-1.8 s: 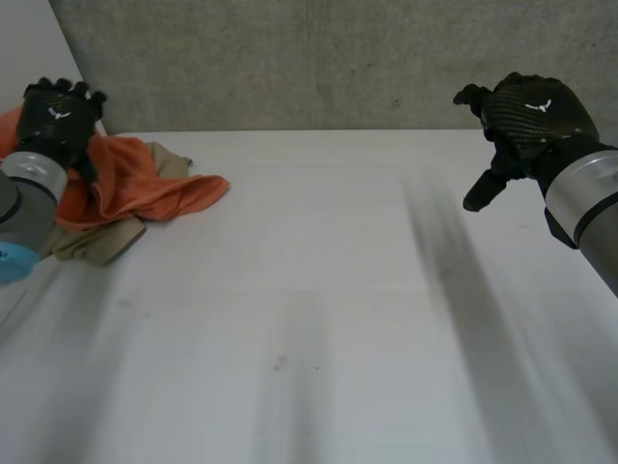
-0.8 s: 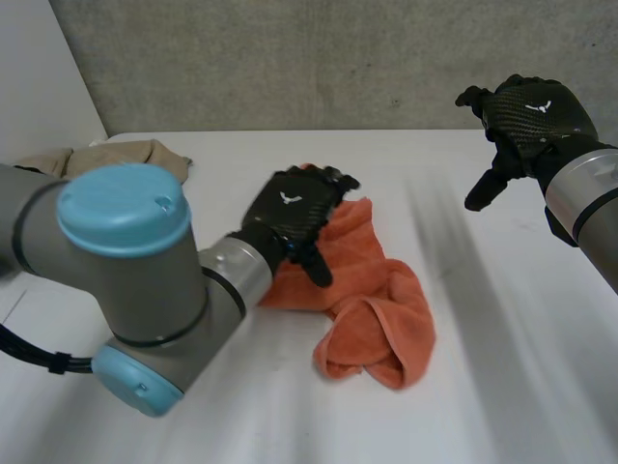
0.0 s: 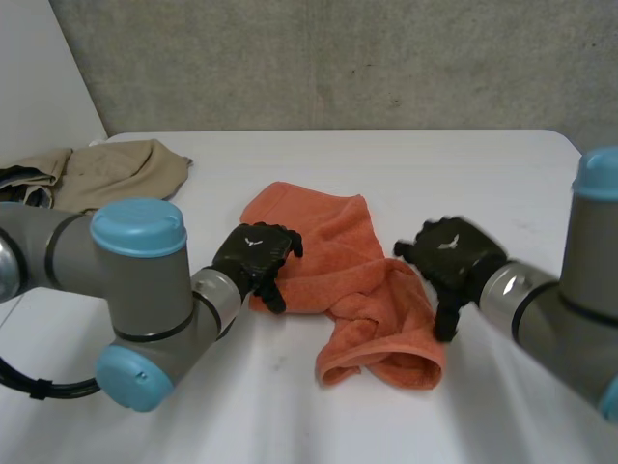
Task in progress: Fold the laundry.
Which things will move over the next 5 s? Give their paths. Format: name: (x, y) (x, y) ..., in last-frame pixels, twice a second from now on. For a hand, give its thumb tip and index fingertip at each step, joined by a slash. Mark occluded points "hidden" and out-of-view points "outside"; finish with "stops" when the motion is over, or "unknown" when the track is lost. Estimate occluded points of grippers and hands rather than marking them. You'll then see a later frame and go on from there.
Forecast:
orange towel: (340, 282) (340, 269) (346, 150) (263, 230) (285, 290) (285, 290) (283, 289) (282, 273) (320, 259) (333, 286) (333, 288)
left robot hand: (280, 309)/(299, 254) (267, 218)/(279, 188) (237, 58)/(241, 17) (171, 152)/(173, 126) (215, 263)/(230, 188) (194, 397)/(214, 333) (210, 379)/(228, 321) (208, 293)/(215, 270) (207, 218)/(214, 196) (216, 254)/(227, 213) (219, 266)/(229, 231)
right robot hand: (442, 337)/(396, 251) (422, 290)/(396, 249) (512, 95)/(505, 58) (317, 265)/(295, 213) (422, 283)/(384, 201) (409, 312)/(371, 271) (415, 293)/(390, 265) (430, 266)/(408, 242) (455, 204)/(438, 182) (436, 254)/(420, 234) (461, 275)/(433, 223)

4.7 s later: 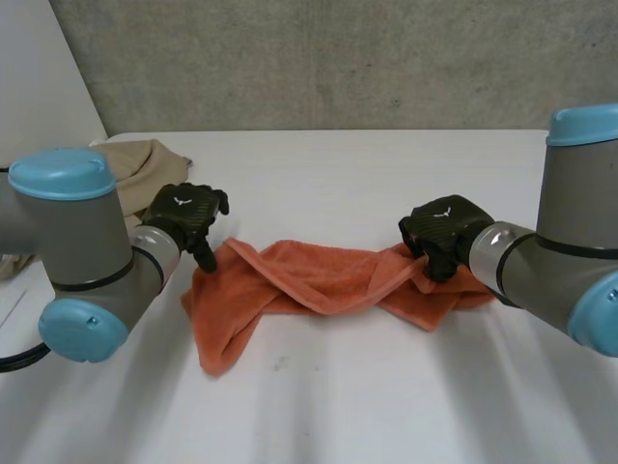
orange towel: (333, 289) (333, 288) (333, 288) (293, 233) (228, 204) (209, 172) (235, 167) (269, 187) (300, 233) (332, 279) (338, 288)
left robot hand: (210, 268)/(226, 212) (225, 265)/(232, 244) (215, 264)/(223, 242) (185, 144)/(188, 120) (190, 88)/(192, 56) (134, 23)/(143, 10) (109, 9)/(122, 0) (116, 44)/(129, 31) (153, 129)/(162, 108) (191, 215)/(195, 185) (193, 231)/(199, 200)
right robot hand: (432, 275)/(415, 253) (480, 276)/(445, 203) (470, 273)/(441, 229) (511, 144)/(496, 114) (492, 157)/(470, 87) (393, 231)/(358, 158) (386, 173)/(366, 129) (402, 149)/(391, 122) (414, 227)/(391, 189) (425, 304)/(390, 256) (427, 321)/(397, 282)

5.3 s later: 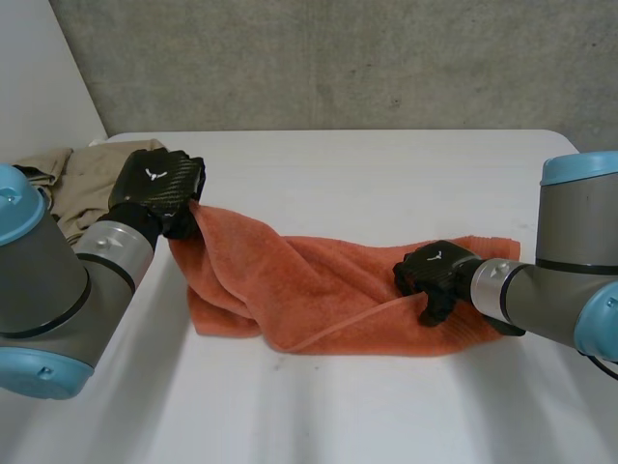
orange towel: (338, 288) (346, 276) (348, 182) (342, 110) (320, 189) (323, 224) (328, 242) (350, 287) (357, 271) (357, 266) (357, 260)
left robot hand: (189, 230)/(196, 200) (177, 227)/(184, 198) (154, 113)/(162, 99) (144, 40)/(152, 33) (177, 217)/(187, 184) (170, 287)/(175, 261) (150, 315)/(155, 292) (134, 363)/(153, 334) (179, 251)/(192, 218) (188, 258)/(198, 198) (196, 265)/(204, 178)
right robot hand: (427, 321)/(402, 291) (483, 281)/(456, 252) (534, 135)/(514, 121) (554, 39)/(540, 33) (488, 212)/(473, 182) (511, 280)/(492, 250) (532, 291)/(513, 263) (589, 322)/(558, 297) (533, 240)/(512, 211) (542, 268)/(517, 222) (551, 295)/(522, 233)

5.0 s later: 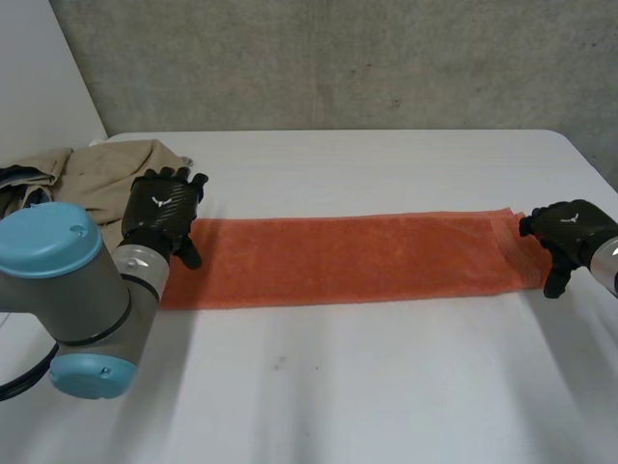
orange towel: (357, 260) (409, 268) (410, 271) (378, 273) (355, 274) (365, 276) (365, 276) (365, 275) (357, 275) (328, 278) (311, 279)
left robot hand: (196, 265)/(204, 178) (195, 268)/(202, 180) (203, 266)/(211, 177) (217, 260)/(228, 171) (225, 256)/(237, 166) (210, 258)/(219, 164) (206, 263)/(216, 169) (207, 267)/(217, 174) (209, 267)/(220, 174) (220, 249)/(230, 152) (237, 240)/(255, 143)
right robot hand: (551, 295)/(522, 233) (599, 274)/(589, 234) (576, 277)/(569, 244) (506, 297)/(492, 260) (427, 310)/(403, 271) (310, 299)/(272, 257) (451, 273)/(428, 201) (486, 314)/(467, 272) (460, 298)/(446, 264) (372, 294)/(347, 228) (339, 290)/(312, 207)

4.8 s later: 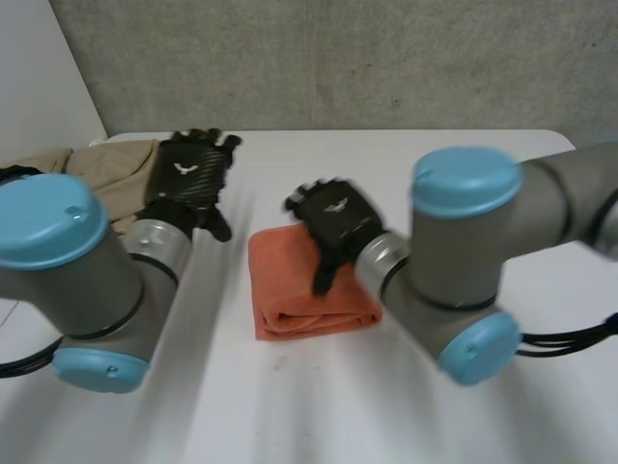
orange towel: (311, 279) (311, 279) (311, 279) (323, 273) (382, 239) (442, 206) (553, 200) (581, 202) stops
khaki shorts: (85, 201) (85, 201) (85, 201) (85, 201) (85, 201) (85, 201) (85, 201) (85, 201) (85, 199) (85, 197) (132, 209)
left robot hand: (226, 238)/(237, 139) (254, 244)/(282, 148) (278, 251)/(324, 155) (287, 258)/(346, 155) (287, 260)/(346, 158) (288, 262)/(347, 161) (290, 269)/(348, 171) (289, 264)/(347, 165) (217, 246)/(257, 169) (127, 224)/(145, 175) (108, 223)/(117, 181)
right robot hand: (320, 292)/(288, 207) (367, 288)/(349, 206) (395, 295)/(388, 218) (365, 322)/(362, 257) (422, 260)/(422, 213) (478, 198)/(482, 168) (592, 204)/(593, 179) outside outside outside (414, 319)/(372, 239)

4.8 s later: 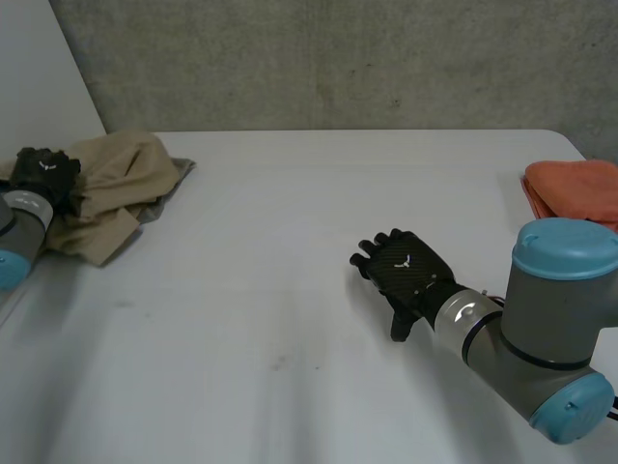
khaki shorts: (85, 195) (202, 231) (319, 266) (357, 264) (376, 253) (394, 242) (407, 237) (420, 232) (415, 234) (398, 241) (381, 249)
left robot hand: (73, 211)/(77, 179) (160, 242)/(176, 184) (246, 273)/(274, 188) (264, 280)/(293, 187) (264, 281)/(292, 185) (264, 281)/(292, 182) (250, 279)/(276, 182) (237, 276)/(260, 182) (237, 254)/(256, 172) (245, 217)/(260, 156) (253, 181)/(264, 140)
right robot hand: (398, 338)/(352, 261) (437, 290)/(400, 207) (477, 241)/(448, 152) (482, 214)/(458, 139) (478, 192)/(458, 137) (474, 170)/(458, 135) (429, 224)/(413, 177) (385, 278)/(368, 218) (383, 272)/(365, 215) (410, 226)/(388, 181) (436, 181)/(412, 147)

